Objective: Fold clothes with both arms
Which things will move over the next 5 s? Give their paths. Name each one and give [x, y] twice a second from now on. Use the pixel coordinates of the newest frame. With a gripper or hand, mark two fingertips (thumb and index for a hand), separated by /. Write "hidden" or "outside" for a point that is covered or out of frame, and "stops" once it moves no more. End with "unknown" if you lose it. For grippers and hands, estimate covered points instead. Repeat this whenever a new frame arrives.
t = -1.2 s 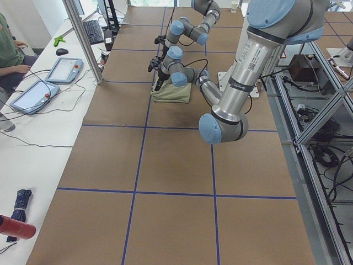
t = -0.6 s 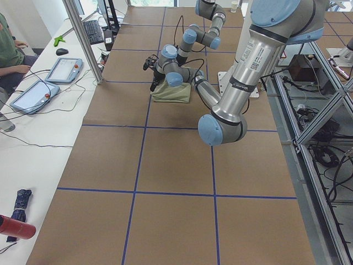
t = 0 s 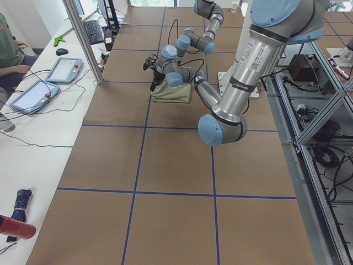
human hand on the left: [28, 66]/[31, 69] [28, 66]/[31, 69] [31, 60]/[35, 63] [36, 53]/[41, 56] [47, 47]/[51, 50] [57, 41]/[62, 44] [63, 38]/[68, 41] [62, 38]/[67, 41] [62, 38]/[66, 41] [61, 37]/[65, 40] [60, 36]/[64, 40]
human hand on the right: [24, 46]/[29, 46] [23, 46]/[28, 46] [28, 50]/[33, 51] [32, 52]/[37, 55] outside outside outside outside outside outside outside
robot's left gripper: [152, 91]/[157, 81] [152, 90]/[158, 81] [152, 90]/[158, 81] [152, 91]/[158, 81] [152, 91]/[158, 81] [152, 91]/[158, 81] [152, 91]/[158, 81] [153, 91]/[158, 82] [153, 91]/[158, 81] [154, 91]/[160, 82] [138, 101]/[149, 94]
robot's right gripper: [167, 78]/[171, 70] [148, 68]/[154, 60] [143, 64]/[150, 57] [153, 71]/[158, 66] [159, 75]/[164, 71] [161, 74]/[162, 72] [159, 72]/[159, 72] [155, 68]/[155, 68] [152, 68]/[154, 65] [150, 58]/[154, 51] [157, 32]/[157, 25]

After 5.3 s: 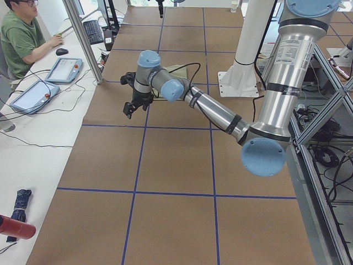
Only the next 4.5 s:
green-handled reacher stick: [72, 26] [64, 22] [58, 19] [59, 20] [59, 20] [60, 21] [61, 21] [62, 21] stops
robot's left gripper: [130, 117]/[144, 110] [140, 150]/[154, 138] [152, 171]/[163, 156] [154, 173]/[164, 157] [156, 181]/[165, 165] [156, 182]/[165, 166] [154, 190]/[161, 171] [160, 202]/[166, 181] stops
robot's right gripper: [162, 19]/[161, 13] [176, 3]/outside [183, 1]/outside [183, 1]/outside outside stops

